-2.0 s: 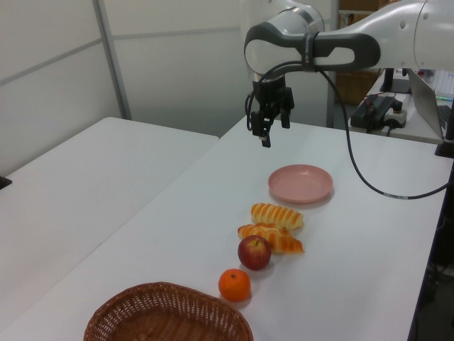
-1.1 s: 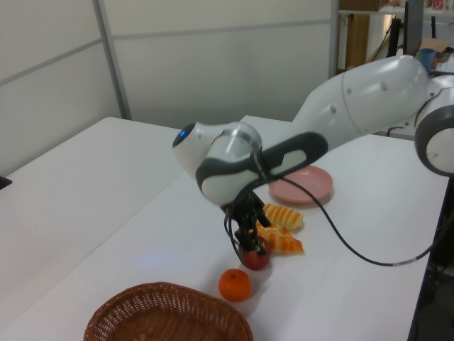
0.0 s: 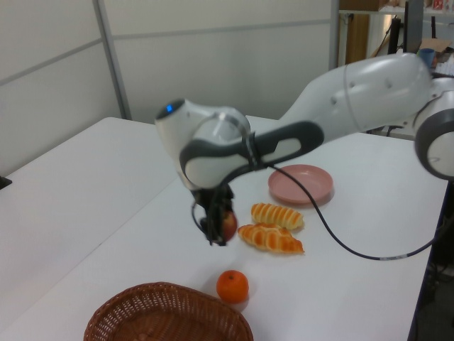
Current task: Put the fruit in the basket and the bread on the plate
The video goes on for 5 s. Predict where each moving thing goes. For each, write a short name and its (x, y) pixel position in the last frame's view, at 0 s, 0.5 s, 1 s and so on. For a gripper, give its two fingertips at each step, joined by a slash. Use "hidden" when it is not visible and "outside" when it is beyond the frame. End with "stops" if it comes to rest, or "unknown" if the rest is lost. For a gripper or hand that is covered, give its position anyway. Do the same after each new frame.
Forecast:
red apple: (221, 224) (188, 299) (188, 331) (170, 337) hidden (173, 340) (177, 340) stops
golden croissant: (271, 239) (271, 239) (271, 239) (271, 239) (271, 239) (271, 239) (271, 239) (272, 237) (272, 236) (266, 205) (287, 181)
gripper: (234, 221)/(226, 245) (195, 277)/(187, 311) (200, 320)/outside (201, 297)/(195, 337) (228, 218)/(214, 247) (266, 205)/(256, 231) (270, 216)/(263, 242) (271, 225)/(268, 239) (269, 229)/(268, 233) (264, 201)/(262, 205) (288, 160)/(286, 163)

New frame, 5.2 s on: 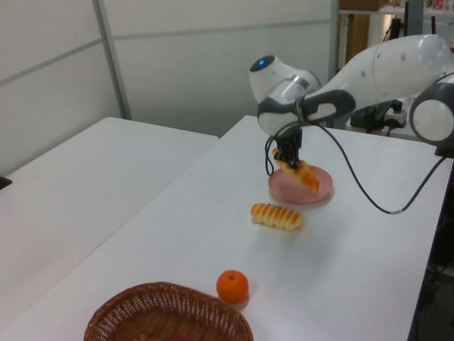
red apple: (177, 340) (177, 340) (177, 340) (177, 340) (177, 340) hidden (181, 333) (200, 317) (201, 321) (201, 325) (200, 325)
orange: (233, 286) (233, 286) (233, 286) (233, 286) (232, 286) (229, 287) (230, 285) (228, 282) (221, 268) (200, 264) (165, 307)
golden croissant: (297, 170) (293, 182) stops
brown wicker basket: (168, 320) (168, 320) (168, 320) (168, 320) (167, 320) (163, 321) (164, 321) (168, 321) (173, 324) stops
gripper: (297, 163)/(295, 166) (295, 162)/(288, 176) (265, 167)/(254, 189) (241, 218)/(236, 246) (239, 263)/(238, 295) (227, 272)/(225, 305) (227, 268)/(224, 300) (228, 271)/(226, 297) (217, 256)/(213, 282) (208, 246)/(202, 271) (168, 290)/(160, 321)

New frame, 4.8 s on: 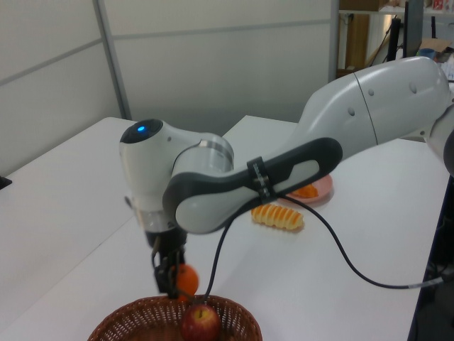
orange: (181, 282) (143, 340) hidden hidden hidden hidden hidden hidden hidden hidden hidden
ridged bread roll: (277, 216) (277, 216) (277, 216) (277, 216) (277, 216) (277, 216) (277, 191) (304, 161) (307, 168) stops
gripper: (180, 267)/(173, 295) (167, 302)/outside (184, 253)/(172, 287) (253, 198)/(241, 223) (273, 202)/(264, 227) (275, 207)/(269, 222) (273, 185)/(271, 189) (301, 155)/(297, 159) (304, 160)/(298, 168) (306, 152)/(291, 170) (292, 145)/(276, 162)

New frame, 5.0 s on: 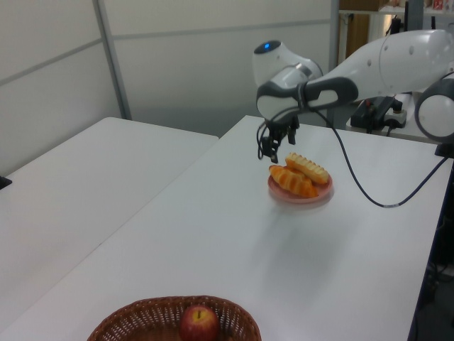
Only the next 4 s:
gripper: (292, 145)/(276, 162) (275, 141)/(259, 160) (293, 127)/(273, 142) (297, 124)/(278, 138) (303, 119)/(285, 132) (302, 117)/(284, 130) (303, 116)/(287, 128) (306, 115)/(289, 127) (311, 113)/(294, 124)

